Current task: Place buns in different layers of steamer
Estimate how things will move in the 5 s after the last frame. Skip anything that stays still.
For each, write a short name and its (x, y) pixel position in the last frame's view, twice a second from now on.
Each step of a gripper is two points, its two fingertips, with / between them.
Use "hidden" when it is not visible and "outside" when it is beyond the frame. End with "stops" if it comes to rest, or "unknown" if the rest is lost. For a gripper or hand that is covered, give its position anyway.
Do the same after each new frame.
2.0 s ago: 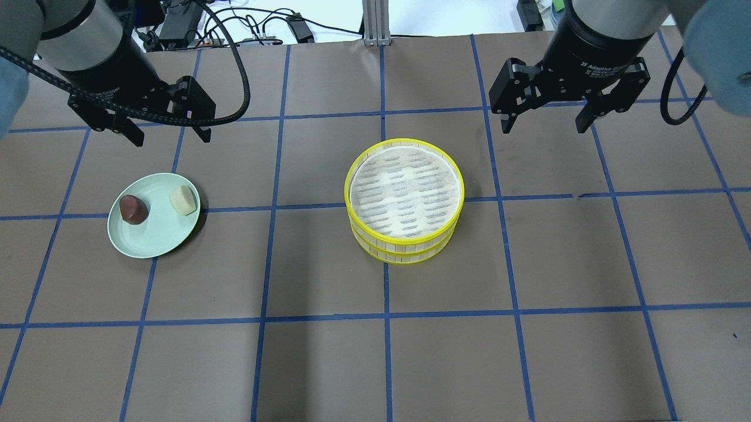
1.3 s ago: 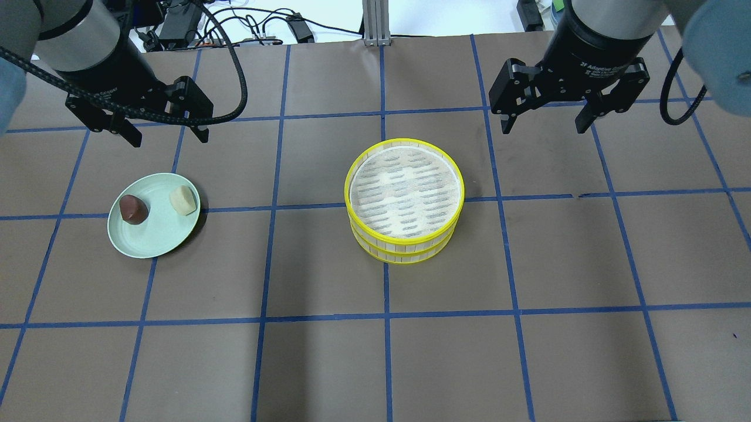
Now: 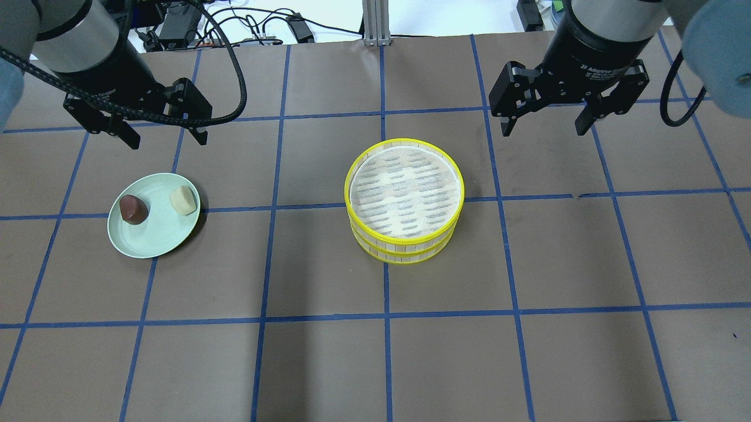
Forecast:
yellow-rimmed steamer tray: (404, 196) (404, 196) (404, 196) (404, 196) (404, 196) (404, 196) (404, 195) (405, 191) (413, 180) (452, 166) (486, 155)
white bun: (183, 199) (183, 199) (183, 199) (183, 199) (183, 199) (183, 199) (183, 199) (183, 199) (182, 196) (176, 174) (183, 153)
robot's left gripper: (141, 145)/(203, 140) (132, 147)/(193, 141) (108, 163)/(162, 146) (123, 164)/(171, 147) (145, 181)/(184, 162) (159, 192)/(193, 173) (152, 204)/(188, 187) (158, 206)/(192, 189) (165, 201)/(190, 188) (171, 186)/(175, 183) (172, 145)/(177, 142)
robot's right gripper: (507, 131)/(574, 132) (507, 132)/(574, 132) (507, 132)/(575, 133) (502, 139)/(568, 140) (456, 154)/(510, 153) (441, 175)/(486, 173) (448, 187)/(473, 186) (459, 186)/(463, 186) (474, 171)/(478, 171) (525, 150)/(530, 150) (563, 153)/(568, 153)

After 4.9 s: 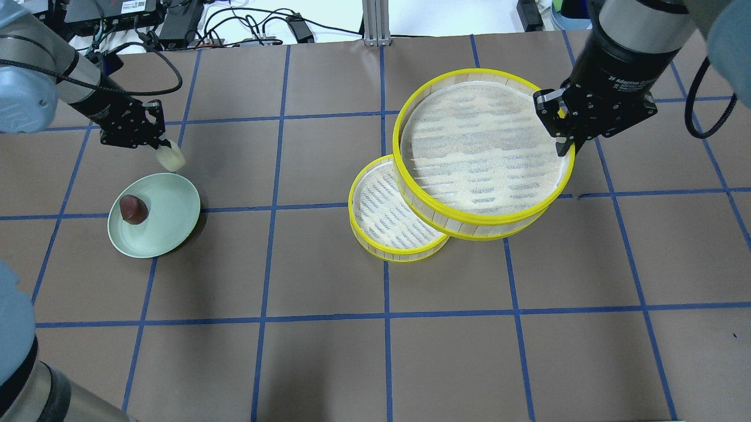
yellow-rimmed steamer tray: (483, 155) (499, 157) (519, 158) (528, 160) (529, 161) (529, 161) (523, 159) (465, 154) (417, 181) (404, 189) (401, 191)
white bun: (170, 156) (248, 140) (318, 144) (369, 169) (379, 189) (367, 203) (365, 205) (365, 205) hidden hidden hidden
robot's left gripper: (165, 151)/(170, 149) (238, 126)/(241, 124) (314, 139)/(316, 137) (363, 161)/(365, 159) (386, 181)/(392, 176) (374, 184)/(401, 160) (310, 156)/(344, 127) (194, 152)/(235, 136) (121, 175)/(166, 166) (113, 202)/(156, 193) (112, 211)/(154, 201)
robot's right gripper: (560, 152)/(565, 152) (573, 154)/(579, 154) (598, 152)/(604, 152) (605, 155)/(611, 155) (605, 156)/(611, 156) (605, 156)/(611, 156) (601, 154)/(606, 154) (534, 148)/(539, 148) (476, 177)/(480, 177) (462, 182)/(466, 182) (458, 186)/(462, 186)

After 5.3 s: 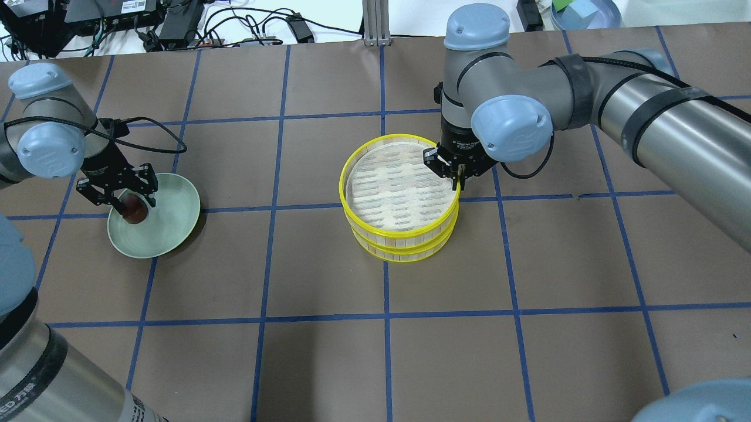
brown bun: (133, 210) (147, 193) (160, 176) (193, 158) (262, 152) (331, 146) (379, 161) (412, 175) (421, 172) stops
robot's left gripper: (121, 212)/(155, 203) (135, 208)/(145, 206) (149, 182)/(156, 180) (188, 154)/(193, 152) (252, 135)/(257, 132) (328, 144)/(332, 140) (384, 151)/(388, 147) (388, 176)/(412, 153) (353, 157)/(390, 127) (252, 123)/(298, 105) (172, 126)/(229, 116)
robot's right gripper: (456, 185)/(460, 185) (458, 186)/(462, 185) (459, 190)/(463, 190) (444, 180)/(478, 179) (452, 149)/(512, 150) (468, 125)/(535, 124) (490, 113)/(559, 115) (498, 112)/(566, 113) stops

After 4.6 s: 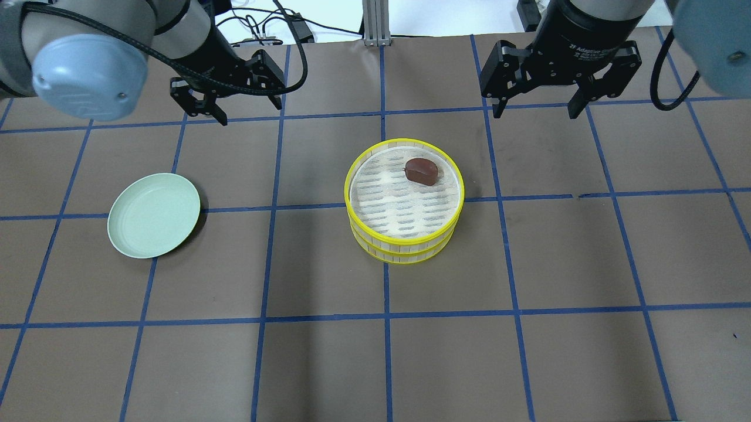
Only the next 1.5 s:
robot's left gripper: (227, 122)/(277, 107) (158, 128)/(217, 120) (140, 130)/(202, 125) (129, 124)/(192, 118)

